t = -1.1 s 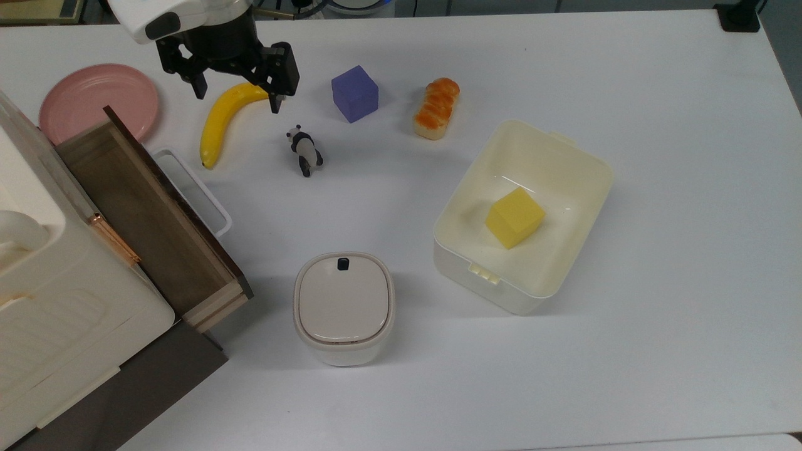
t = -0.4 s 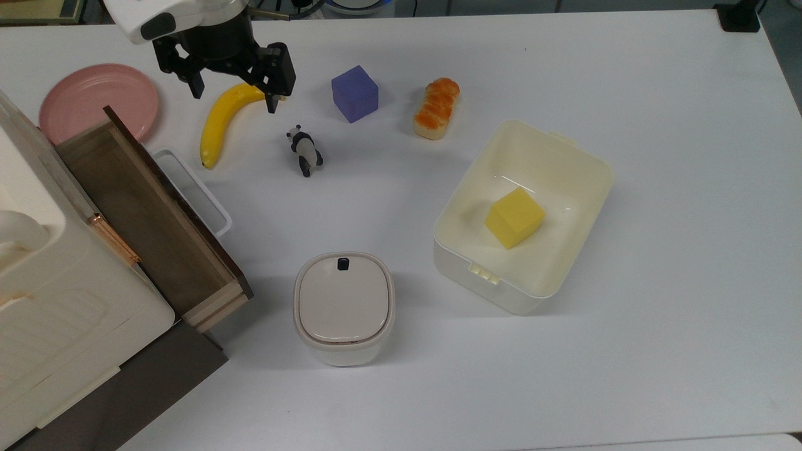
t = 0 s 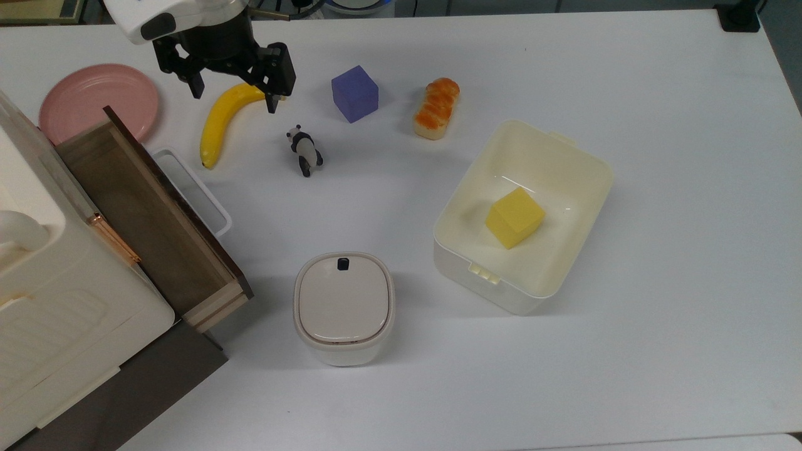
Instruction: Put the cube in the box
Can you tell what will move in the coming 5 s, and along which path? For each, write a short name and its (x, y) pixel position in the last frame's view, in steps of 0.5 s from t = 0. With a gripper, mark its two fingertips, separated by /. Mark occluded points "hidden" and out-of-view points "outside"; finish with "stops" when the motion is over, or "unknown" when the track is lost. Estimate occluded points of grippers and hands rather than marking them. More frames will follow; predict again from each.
purple cube: (355, 94) (355, 94) (355, 94) (355, 94) (355, 94) (355, 94) (355, 94) (355, 94) (356, 96) (363, 96) (416, 106)
gripper: (202, 94)/(269, 107) (201, 94)/(269, 107) (198, 94)/(266, 103) (198, 97)/(267, 102) (198, 92)/(266, 92) (238, 75)/(300, 64) (300, 53)/(354, 36) (322, 78)/(367, 59) (332, 95)/(372, 78) (341, 99)/(369, 89) (388, 82)/(427, 76)

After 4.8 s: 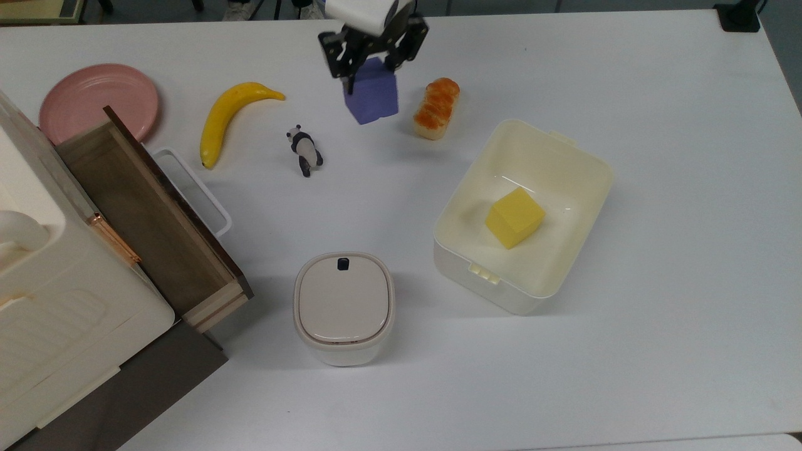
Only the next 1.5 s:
purple cube: (371, 91) (468, 122) (470, 202) (470, 247)
gripper: (351, 88)/(386, 80) (445, 112)/(484, 106) (489, 174)/(534, 171) (402, 143)/(470, 147)

